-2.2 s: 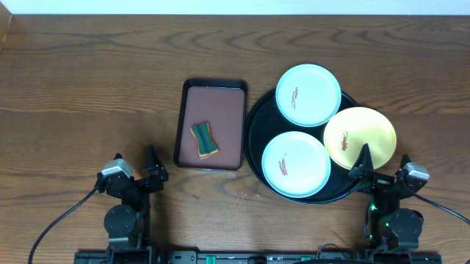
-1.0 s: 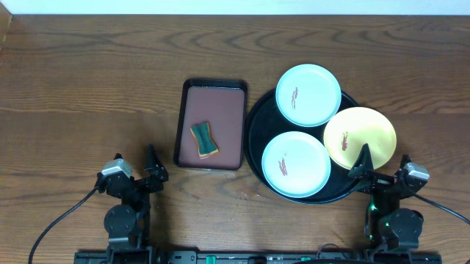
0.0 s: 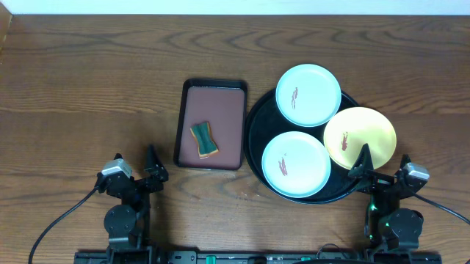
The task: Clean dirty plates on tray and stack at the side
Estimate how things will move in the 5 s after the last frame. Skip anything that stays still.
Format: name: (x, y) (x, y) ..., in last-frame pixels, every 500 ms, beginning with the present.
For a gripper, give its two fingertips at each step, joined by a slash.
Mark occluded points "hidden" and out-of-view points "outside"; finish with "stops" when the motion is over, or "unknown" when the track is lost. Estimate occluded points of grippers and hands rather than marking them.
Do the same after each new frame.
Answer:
robot's left gripper: (120, 157)/(149, 148) (120, 157)/(149, 148) (120, 157)/(149, 148) (120, 157)/(149, 148) (120, 157)/(149, 148) (120, 157)/(149, 148) (120, 157)/(149, 148) (114, 148)/(145, 140) (133, 126)/(162, 122) (162, 94)/(187, 91) (165, 128)/(193, 122)
robot's right gripper: (366, 145)/(402, 155) (366, 145)/(402, 155) (366, 145)/(402, 155) (366, 145)/(402, 155) (366, 145)/(402, 155) (366, 145)/(402, 155) (365, 145)/(402, 156) (365, 146)/(401, 156) (360, 144)/(394, 152) (345, 143)/(375, 143) (340, 101)/(377, 104)

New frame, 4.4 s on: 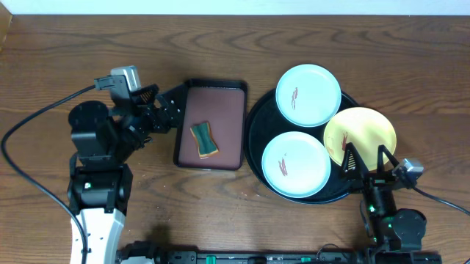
green and orange sponge: (204, 140) (204, 140) (204, 140) (204, 140) (207, 138) (209, 134) (209, 135) (209, 136) (209, 137) (209, 137) (215, 128)
robot's left gripper: (157, 87)/(183, 85) (163, 126)/(190, 119) (180, 130)/(210, 127) (197, 141)/(209, 137) (202, 131)/(213, 131) (207, 122)/(219, 123) (202, 123)/(222, 124) (203, 141)/(211, 141) (204, 138)/(215, 138) (209, 135)/(211, 135) (209, 124)/(220, 125)
robot's right gripper: (348, 144)/(377, 146) (341, 114)/(378, 117) (318, 98)/(342, 103) (301, 108)/(324, 109) stops

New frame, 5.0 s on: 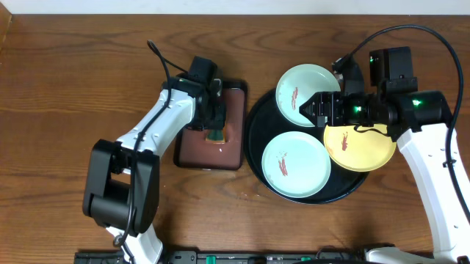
green and orange sponge: (215, 128) (217, 130) (218, 126) (224, 112) (233, 103) (244, 96) (258, 92) (273, 90) (290, 98) (290, 105) (286, 100)
light blue plate: (308, 95) (308, 95) (308, 95) (308, 95) (309, 95) (308, 97) (305, 99) (302, 101) stops
robot's left gripper: (209, 124)/(220, 125) (210, 124)/(224, 124) (215, 134)/(216, 134) (227, 107)/(229, 107) (234, 101)/(235, 101) (248, 96)/(250, 96) (256, 97)/(257, 97) (275, 89)/(277, 89) (292, 101)/(293, 101) (283, 108)/(285, 108) (284, 87)/(285, 87)
robot's right gripper: (300, 109)/(324, 109) (302, 109)/(326, 109) (305, 101)/(329, 101) (341, 84)/(361, 89) (334, 94)/(343, 95) (330, 104)/(330, 104) (323, 110)/(335, 110) (324, 102)/(331, 103) (330, 107)/(330, 107) stops

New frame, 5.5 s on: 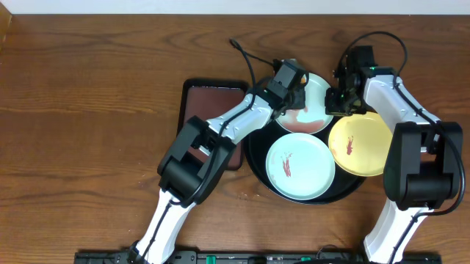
green and orange sponge: (296, 95) (282, 98) (301, 112) (290, 116) (260, 104) (208, 103) (206, 127) (205, 125) (205, 125) (205, 125) hidden
light blue plate: (303, 103) (297, 105) (301, 108) (300, 111) (298, 111) (298, 111) (297, 111) (296, 110) (270, 76) (241, 101) (225, 125)
robot's left gripper: (293, 94)/(295, 94) (271, 96)/(272, 96) (310, 122)/(311, 122) (285, 119)/(286, 119) (259, 96)/(260, 96) (204, 104)/(205, 104) (192, 121)/(213, 121) (163, 96)/(197, 92) stops
robot's right gripper: (332, 111)/(332, 111) (327, 112)/(327, 112) (329, 114)/(329, 114) (329, 116)/(329, 116) (329, 114)/(329, 114) (329, 113)/(329, 113) (322, 109)/(331, 110) (326, 101)/(326, 101) (299, 62)/(299, 62) (262, 65)/(262, 65) (257, 113)/(271, 111)

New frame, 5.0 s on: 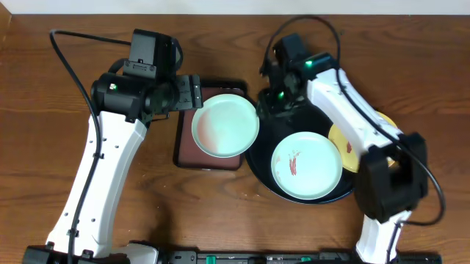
light blue plate: (225, 125) (228, 118) (233, 100) (232, 88) (232, 76) (232, 68) (233, 68) (234, 72) (271, 73) (357, 73) (426, 81)
robot's right gripper: (257, 113)/(271, 111) (252, 123)/(252, 123) (262, 88)/(262, 88) (246, 70)/(246, 70) (248, 60)/(248, 60) (248, 50)/(248, 50) (247, 49)/(247, 49) (247, 52)/(247, 52) (254, 62)/(254, 62) (335, 58)/(335, 58) outside

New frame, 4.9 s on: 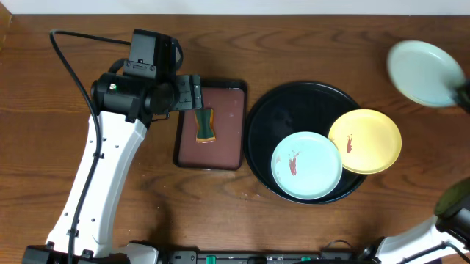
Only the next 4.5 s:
light blue plate: (426, 73) (429, 113) (429, 135) (425, 132) (424, 131) stops
robot's right gripper: (462, 101)/(462, 101) (464, 153)/(464, 153) (454, 141)/(464, 153) (398, 104)/(414, 114) (336, 146)/(354, 148) (333, 149)/(333, 149) (328, 137)/(332, 137) (400, 137)/(409, 143) (400, 146)/(409, 152) (392, 151)/(392, 151)

